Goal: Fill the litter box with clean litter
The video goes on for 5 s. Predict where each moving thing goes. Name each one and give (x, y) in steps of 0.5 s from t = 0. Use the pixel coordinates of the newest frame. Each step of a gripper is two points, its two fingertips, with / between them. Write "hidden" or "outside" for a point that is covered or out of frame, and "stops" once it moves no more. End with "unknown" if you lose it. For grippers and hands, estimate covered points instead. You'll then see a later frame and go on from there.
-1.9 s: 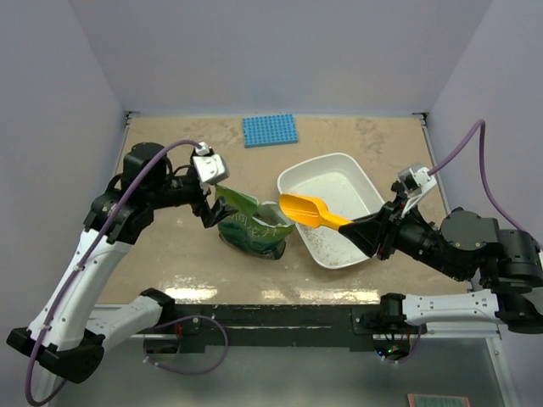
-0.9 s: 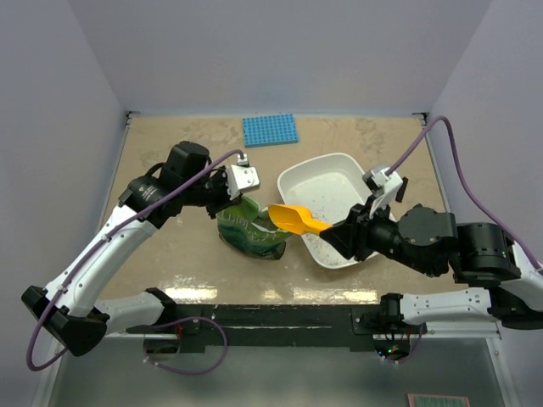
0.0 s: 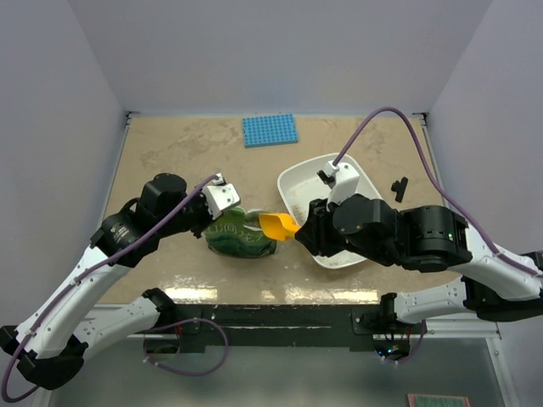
orange plastic scoop: (283, 227) (276, 215) (264, 215) (265, 220) (263, 223) stops
robot's left gripper: (222, 211)/(222, 211) (221, 216)/(221, 216) (225, 210)/(225, 210) (224, 209)/(224, 209) (220, 216)/(220, 216) (218, 222)/(218, 222) (218, 224)/(218, 224) (220, 219)/(220, 219) (229, 211)/(229, 211) (239, 215)/(239, 215) (233, 211)/(233, 211)
robot's right gripper: (298, 231)/(307, 228) (290, 216)/(298, 213) (273, 216)/(281, 212) (279, 224)/(286, 219) (280, 231)/(287, 226) (267, 223)/(275, 220) (269, 223)/(276, 221) (268, 219)/(275, 217) (269, 223)/(275, 222) (268, 234)/(271, 233) (274, 231)/(277, 231)

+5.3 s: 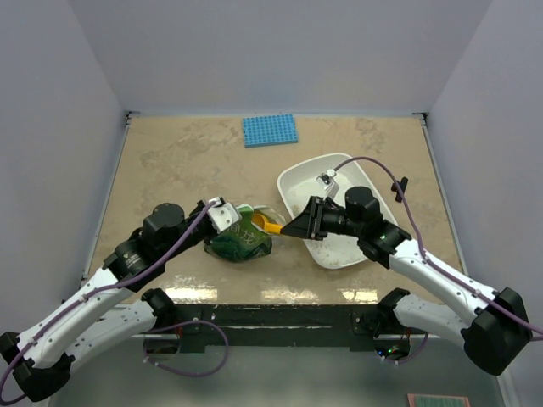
orange plastic scoop: (265, 225) (276, 234) (287, 244) (295, 245) (304, 244) (314, 245) (323, 241) (342, 236) (351, 226) (352, 207) (346, 192)
green litter bag: (242, 235) (249, 237) (256, 240) (258, 240) (261, 241) (262, 240) (261, 236) (261, 232) stops
robot's left gripper: (231, 209)/(231, 209) (240, 213)/(240, 213) (263, 229)/(263, 229) (268, 229)/(268, 229) (270, 227)/(270, 227) (274, 220)/(274, 220) (271, 209)/(271, 209) (273, 199)/(273, 199) (270, 198)/(270, 198) (265, 200)/(265, 200) (263, 201)/(263, 201)
robot's right gripper: (282, 230)/(285, 231) (296, 238)/(299, 238) (306, 251)/(309, 253) (315, 252)/(317, 254) (325, 254)/(328, 257) (334, 259)/(337, 261) (344, 258)/(347, 262) (363, 253)/(365, 257) (355, 248)/(359, 252) (352, 215)/(358, 218) (347, 199)/(355, 200)

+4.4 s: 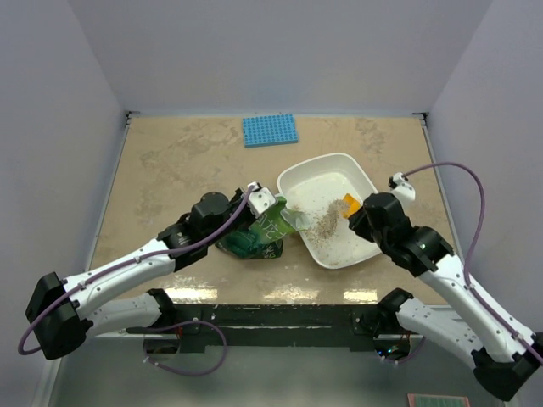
orange plastic scoop: (353, 209) (347, 194) (335, 185) (317, 194) (315, 215) (307, 225) (297, 226) (288, 229) (282, 236) (279, 242) (284, 247)
robot's left gripper: (266, 200)/(266, 200) (263, 201)/(263, 201) (261, 201)/(261, 201) (260, 201)/(260, 201) (259, 201)/(259, 201) (262, 210)/(262, 210) (263, 216)/(263, 216) (265, 218)/(265, 218) (265, 218)/(265, 218) (267, 224)/(267, 224) (268, 225)/(268, 225)
robot's right gripper: (352, 218)/(359, 221) (346, 200)/(354, 201) (335, 187)/(343, 187) (333, 204)/(341, 203) (334, 223)/(341, 221) (319, 231)/(325, 229) (305, 228)/(311, 228) (292, 222)/(298, 222) (281, 236)/(287, 237) (276, 247)/(280, 249) (286, 254)/(288, 256)

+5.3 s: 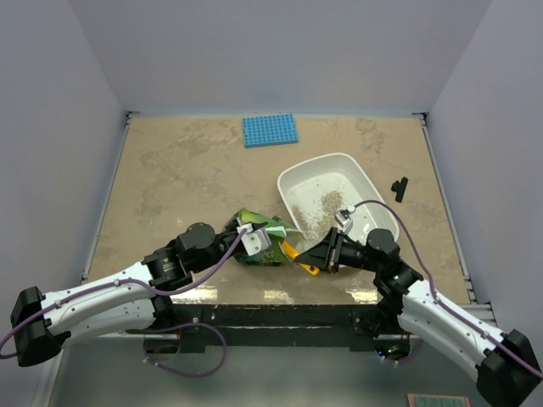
orange plastic scoop: (290, 251) (299, 253) (306, 254) (313, 254) (326, 249) (344, 237) (355, 228) (351, 217) (344, 191) (333, 184) (311, 197)
green litter bag: (260, 238) (260, 238) (260, 238) (262, 236) (264, 234) (266, 230) stops
robot's left gripper: (268, 224)/(268, 224) (269, 223)/(269, 223) (271, 224)/(271, 224) (266, 217)/(266, 217) (265, 209)/(265, 209) (264, 197)/(264, 197) (261, 198)/(261, 198) (257, 199)/(257, 199) (255, 199)/(255, 199) stops
robot's right gripper: (296, 259)/(297, 261) (309, 268)/(310, 271) (320, 271)/(321, 274) (332, 272)/(334, 275) (339, 271)/(341, 275) (351, 260)/(351, 263) (359, 245)/(361, 249) (346, 224)/(353, 227) (347, 203)/(355, 203) (338, 192)/(346, 192) (326, 212)/(333, 210)

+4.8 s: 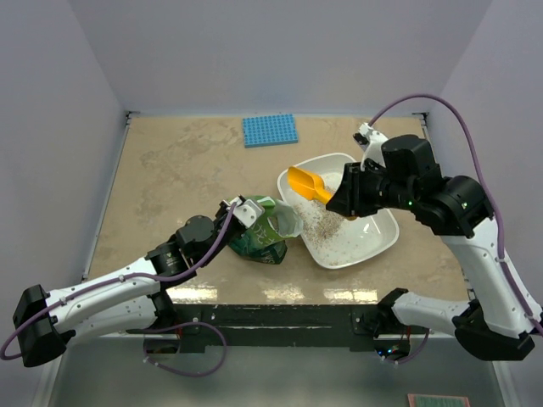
orange plastic scoop: (315, 188) (304, 212) (304, 224) (298, 232) (292, 239) (285, 241) (278, 243) (278, 243) (289, 246) (299, 249) (302, 249)
robot's left gripper: (252, 199)/(252, 199) (251, 198)/(251, 198) (250, 198)/(250, 198) (261, 209)/(261, 209) (267, 218)/(267, 218) (266, 219)/(266, 219) (267, 227)/(267, 227) (266, 229)/(266, 229) (269, 225)/(269, 225) (267, 223)/(267, 223) (258, 217)/(258, 217)
robot's right gripper: (330, 205)/(336, 203) (324, 225)/(330, 223) (328, 241)/(334, 239) (314, 240)/(320, 238) (299, 245)/(305, 245) (285, 245)/(290, 246) (280, 245)/(283, 248) (283, 245)/(284, 248) (298, 251)/(298, 253) (310, 262)/(310, 264) (316, 266)/(316, 268)

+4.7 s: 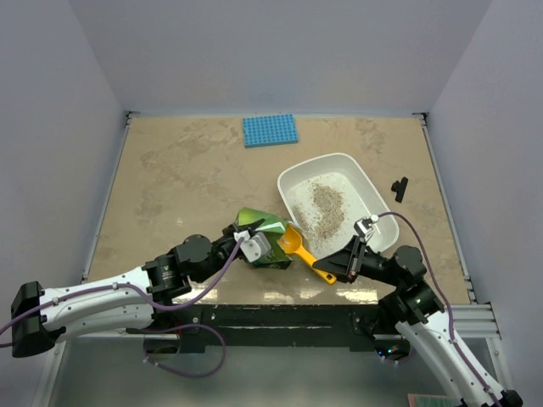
orange plastic scoop: (301, 249) (302, 249) (303, 248) (307, 249) (317, 251) (336, 239) (350, 236) (361, 236) (363, 222) (361, 208) (339, 191)
robot's left gripper: (264, 219)/(264, 219) (252, 216)/(252, 216) (256, 216)/(256, 216) (265, 219)/(265, 219) (266, 218)/(266, 218) (267, 212)/(267, 212) (265, 212)/(265, 212) stops
robot's right gripper: (313, 264)/(313, 266) (318, 266)/(318, 269) (320, 266)/(320, 268) (324, 267)/(324, 269) (336, 273)/(337, 276) (351, 265)/(352, 268) (364, 251)/(364, 255) (359, 249)/(364, 253) (365, 218)/(373, 220) (362, 217)/(370, 218) (335, 194)/(343, 195)

